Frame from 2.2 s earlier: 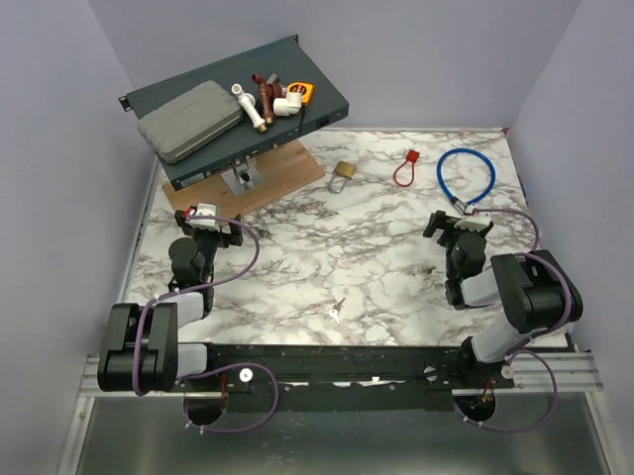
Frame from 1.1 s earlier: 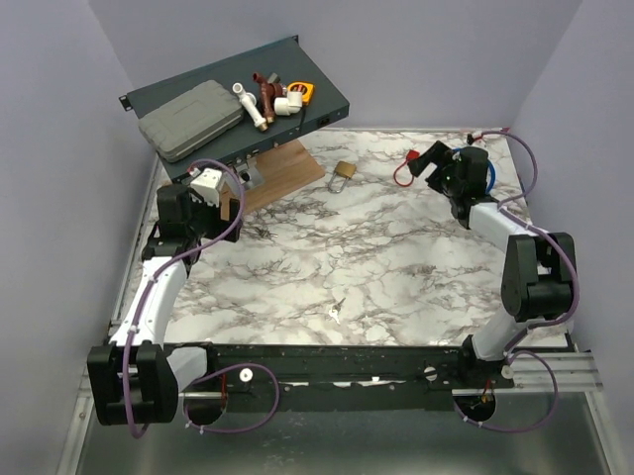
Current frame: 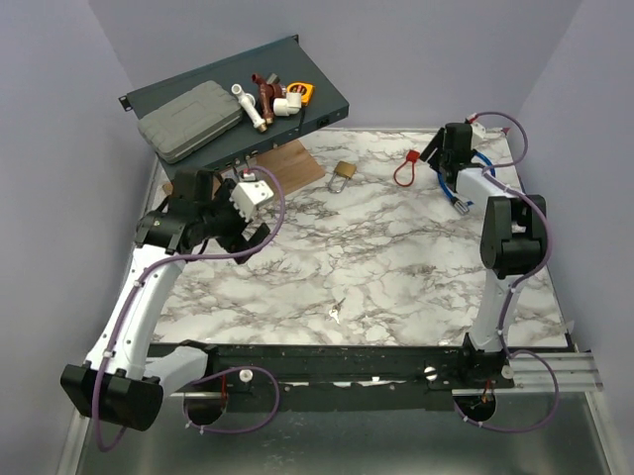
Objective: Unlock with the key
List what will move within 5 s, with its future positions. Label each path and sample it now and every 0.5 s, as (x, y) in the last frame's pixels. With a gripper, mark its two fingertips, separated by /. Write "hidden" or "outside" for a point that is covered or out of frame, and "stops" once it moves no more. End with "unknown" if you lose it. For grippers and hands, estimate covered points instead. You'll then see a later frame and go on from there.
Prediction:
blue cable lock: (466, 181) (465, 181) (464, 181) (450, 183) (436, 184) (416, 209) (400, 229) stops
red cable padlock: (406, 168) (406, 168) (406, 168) (402, 170) (398, 171) (375, 197) (356, 219) (357, 221) (357, 223) (357, 225) (359, 237)
brass padlock: (342, 176) (342, 176) (342, 176) (342, 176) (342, 176) (342, 176) (342, 176) hidden hidden (337, 183) (316, 212)
robot's left gripper: (239, 217)/(261, 247) (252, 214)/(273, 245) (250, 208)/(275, 238) (250, 216)/(274, 245) (250, 216)/(274, 246) (251, 216)/(275, 246) (253, 218)/(277, 247) (252, 219)/(276, 247) stops
robot's right gripper: (427, 154)/(446, 167) (432, 164)/(450, 176) (427, 174)/(441, 183) (405, 174)/(420, 182) (404, 183)/(410, 186) (378, 209)/(383, 210) (365, 230)/(375, 231) (334, 191)/(347, 192) (333, 184)/(344, 185) (343, 196)/(346, 196) (325, 223)/(326, 223)

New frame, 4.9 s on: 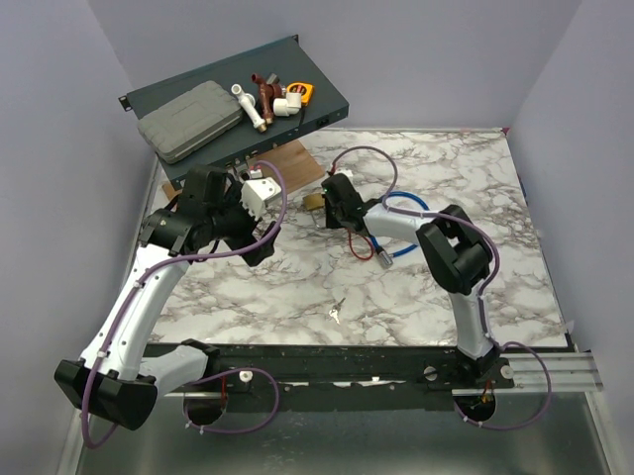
brass padlock: (317, 209) (316, 230) (327, 240) hidden hidden (327, 240) hidden (327, 240) stops
small silver key bunch: (263, 234) (263, 234) (263, 234) (263, 234) hidden hidden (309, 266) (315, 271) stops
robot's left gripper: (250, 223)/(274, 251) (250, 226)/(274, 254) (248, 226)/(272, 253) (232, 221)/(259, 245) (229, 226)/(256, 252) (230, 226)/(256, 251) (235, 226)/(260, 251) (255, 234)/(275, 261) (272, 239)/(288, 266) (285, 244)/(297, 272) (283, 244)/(296, 272)
robot's right gripper: (329, 221)/(329, 221) (334, 243)/(335, 243) (309, 235)/(322, 231) (261, 239)/(272, 230) (257, 237)/(265, 230) (280, 241)/(280, 241) (311, 270)/(313, 269) (320, 253)/(341, 245) (406, 247)/(427, 257) (422, 260)/(433, 267) (423, 265)/(423, 265)

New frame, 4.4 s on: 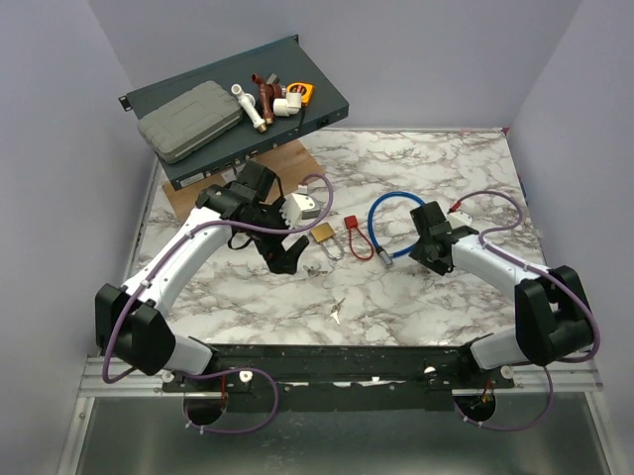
small keys on a ring: (423, 269) (421, 270) (419, 271) hidden hidden hidden (389, 276) (387, 274) (385, 276) stops
robot's left gripper: (282, 243)/(295, 271) (283, 244)/(296, 272) (282, 243)/(295, 271) (284, 234)/(297, 264) (283, 238)/(296, 266) (283, 237)/(296, 266) (286, 233)/(298, 263) (289, 230)/(299, 261) (287, 237)/(297, 268) stops
robot's right gripper: (421, 257)/(435, 266) (425, 265)/(427, 266) (413, 267)/(413, 267) (407, 260)/(419, 264) (411, 271)/(423, 276) (416, 270)/(417, 270) (403, 259)/(403, 259) (393, 270)/(403, 273) (384, 268)/(394, 270) (385, 271)/(387, 271) (386, 268)/(386, 268)

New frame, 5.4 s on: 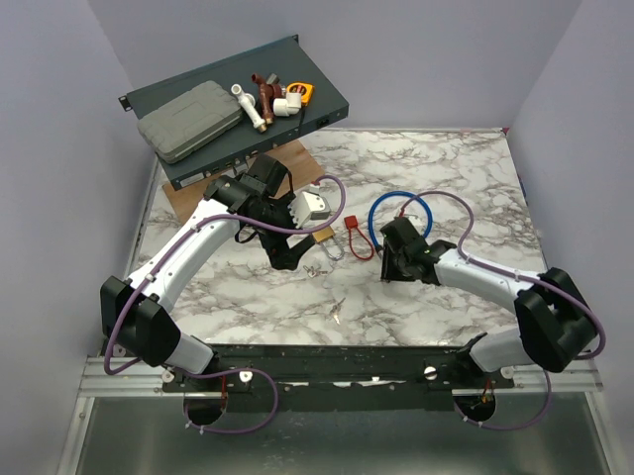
small keys on a ring: (385, 280) (385, 280) (384, 280) (383, 279) (381, 276) (379, 275) hidden hidden hidden hidden (330, 232)
robot's left gripper: (285, 237)/(296, 268) (285, 237)/(296, 268) (285, 237)/(296, 268) (284, 238)/(295, 269) (282, 243)/(293, 274) (282, 244)/(292, 275) (282, 245)/(292, 275) (297, 229)/(308, 259) (319, 223)/(325, 256) (330, 223)/(327, 256) (329, 232)/(328, 246)
robot's right gripper: (384, 273)/(396, 274) (389, 279)/(392, 279) (390, 277)/(390, 277) (385, 274)/(395, 275) (384, 270)/(391, 270) (386, 268)/(386, 268) (384, 259)/(384, 259) (357, 241)/(357, 241) (335, 226)/(335, 226) (327, 224)/(327, 224) (331, 221)/(331, 221)

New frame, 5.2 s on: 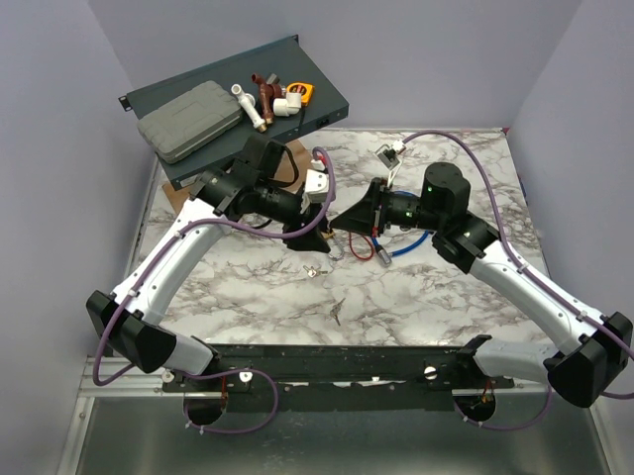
small keys on a ring: (330, 232) (329, 231) (327, 231) hidden hidden hidden hidden (318, 241) (322, 252) (326, 254) (329, 251)
robot's left gripper: (332, 233)/(331, 249) (332, 240)/(332, 243) (324, 238)/(324, 239) (319, 242)/(319, 242) (317, 246)/(317, 246) (306, 242)/(306, 242) (296, 223)/(296, 223) (314, 225)/(314, 225) (317, 236)/(317, 236) (323, 237)/(323, 237) (324, 234)/(324, 234)
robot's right gripper: (330, 223)/(330, 223) (331, 222)/(331, 222) (334, 226)/(334, 226) (334, 232)/(334, 232) (333, 229)/(338, 223) (332, 219)/(337, 213) (329, 221)/(335, 215) (322, 228)/(325, 222) (329, 221)/(330, 215) (332, 239)/(330, 234) (328, 239)/(326, 235)

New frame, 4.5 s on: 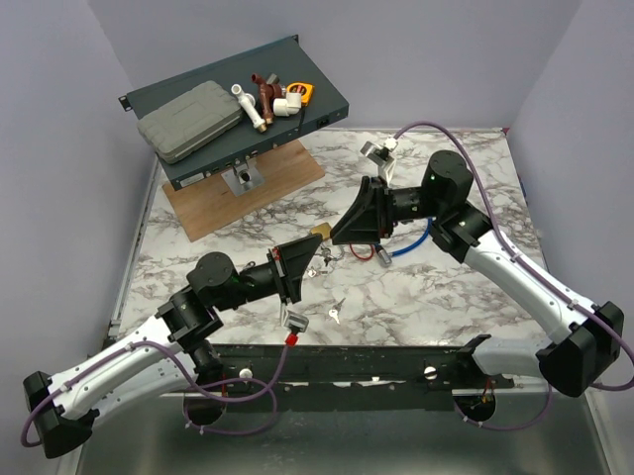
robot's left gripper: (322, 238)/(322, 238) (324, 234)/(324, 234) (325, 231)/(325, 231) (325, 228)/(325, 228) (320, 220)/(316, 221) (311, 224)/(307, 227) (308, 215)/(305, 221) (315, 230)/(307, 236) (323, 237)/(314, 242) stops
robot's right gripper: (333, 239)/(331, 234) (328, 239)/(326, 235) (326, 238)/(324, 235) (324, 240)/(324, 240) (324, 240)/(324, 240) (322, 234)/(322, 234) (324, 238)/(324, 238) (328, 250)/(328, 249) (322, 256)/(322, 256) (318, 254)/(318, 254) (314, 255)/(314, 255)

